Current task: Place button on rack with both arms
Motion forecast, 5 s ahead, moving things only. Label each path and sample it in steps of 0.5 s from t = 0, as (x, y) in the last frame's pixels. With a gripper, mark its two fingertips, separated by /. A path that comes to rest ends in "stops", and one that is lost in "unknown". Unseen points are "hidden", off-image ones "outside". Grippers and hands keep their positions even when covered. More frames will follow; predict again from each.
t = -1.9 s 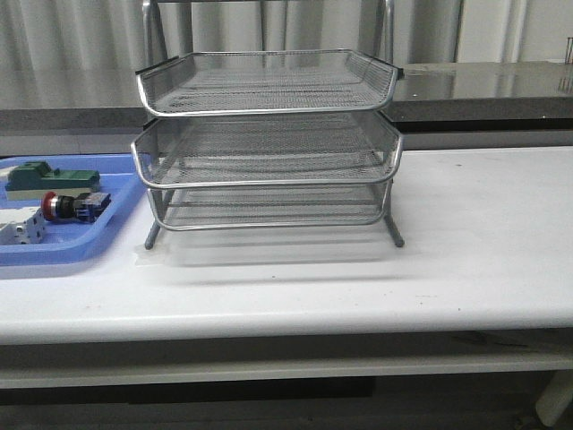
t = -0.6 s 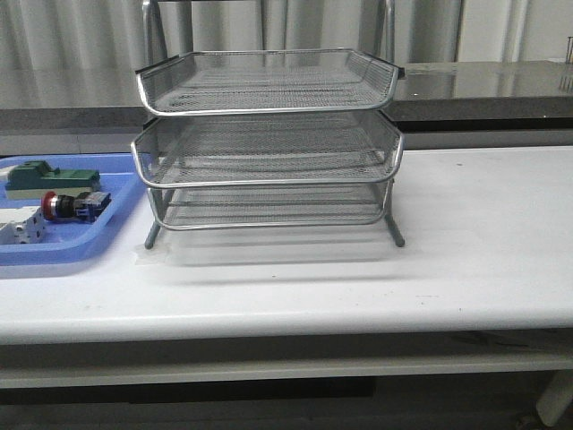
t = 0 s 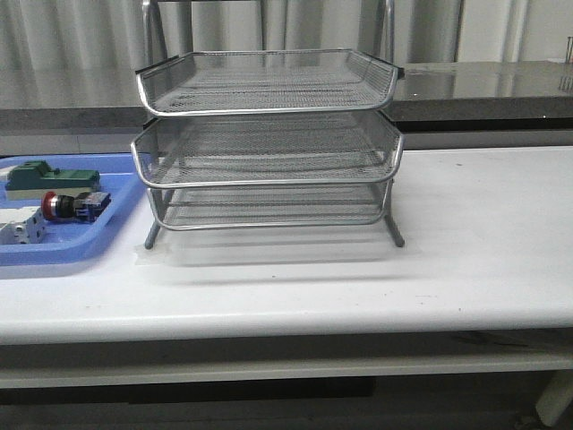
silver wire mesh tray: (268, 148) (268, 148) (268, 148) (268, 148) (268, 148) (268, 148) (266, 144) (265, 152) (264, 169) (264, 180) (263, 181)
robot's right gripper: outside outside (551, 91)/outside (436, 104)/(468, 141) (386, 140)/(413, 172) (366, 153)/(390, 184) (374, 163)/(380, 171) (375, 183)/(381, 191) (390, 213)/(398, 222) (406, 231)/(413, 239) (387, 221)/(428, 267)

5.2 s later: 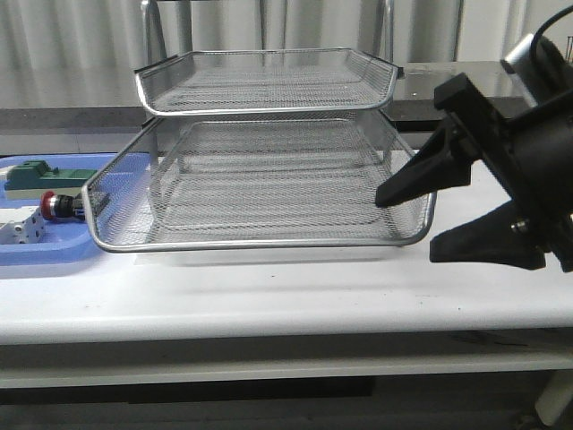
robot's right gripper: (388, 199)/(429, 246) (434, 140)/(482, 180) (568, 97)/outside outside outside outside outside stops

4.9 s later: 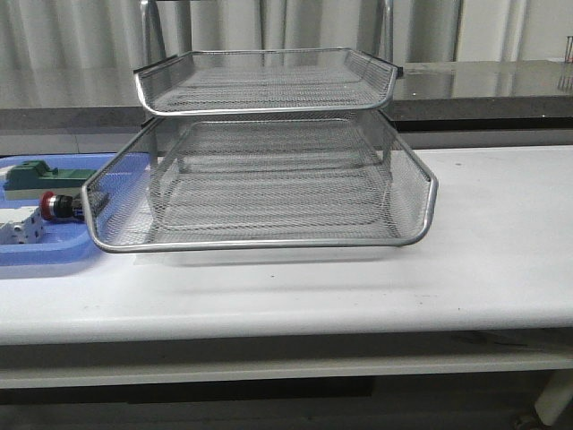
red push button switch: (75, 206) (75, 206) (75, 206) (75, 206) (75, 206) (75, 206) (75, 206) (75, 206) (75, 206) (74, 200) (68, 180)
robot's left gripper: outside outside outside outside/(6, 89) (28, 112)/(34, 143) (68, 139)/(70, 172) (72, 146)/(74, 180) (78, 173)/(79, 206) (82, 174)/(83, 203) (82, 181)/(83, 197) (77, 151)/(78, 165)

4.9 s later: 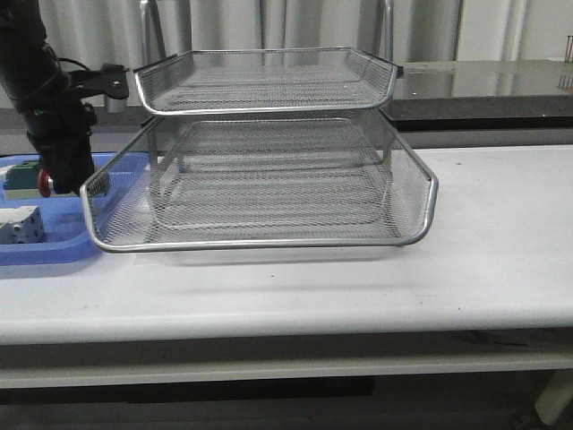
red push button switch: (73, 183) (48, 171) (30, 114) (17, 62) (93, 48) (199, 105) (238, 157) (250, 175) (256, 181) (257, 188) (257, 189)
robot's left gripper: (80, 160)/(81, 174) (50, 149)/(50, 161) (27, 97)/(31, 108) outside/(3, 31) outside/(90, 8) (231, 70)/(236, 83) (256, 127)/(263, 141) (255, 122)/(267, 148) (255, 120)/(268, 149) (256, 91)/(270, 117) (248, 54)/(265, 75)

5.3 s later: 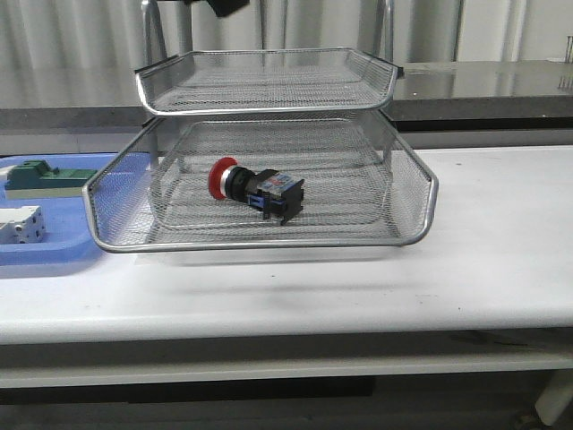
robot's right gripper: outside outside outside outside outside outside outside outside (549, 191)/(549, 191) (357, 262)/(357, 262) (280, 300)/(280, 300)

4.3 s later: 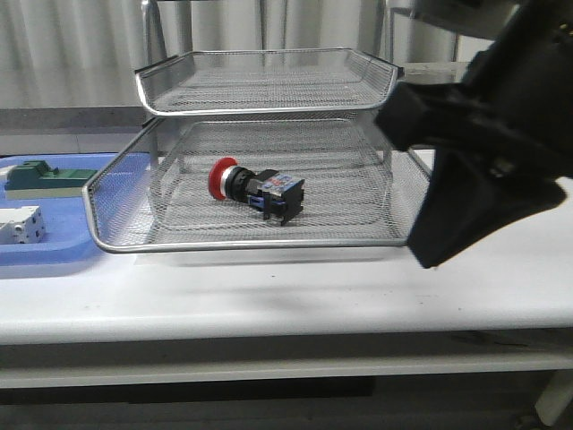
red push button switch: (257, 189) (257, 186) (258, 183) (260, 163) (263, 144) stops
silver wire mesh tray: (263, 182) (264, 180) (264, 178) (266, 160) (267, 144) stops
robot's right gripper: (428, 250)/(428, 250) (292, 294)/(292, 294) (276, 292)/(276, 292) (278, 252)/(278, 252) (322, 211)/(322, 211) (346, 207)/(346, 207) (350, 194)/(350, 194) (417, 132)/(417, 132) outside outside outside

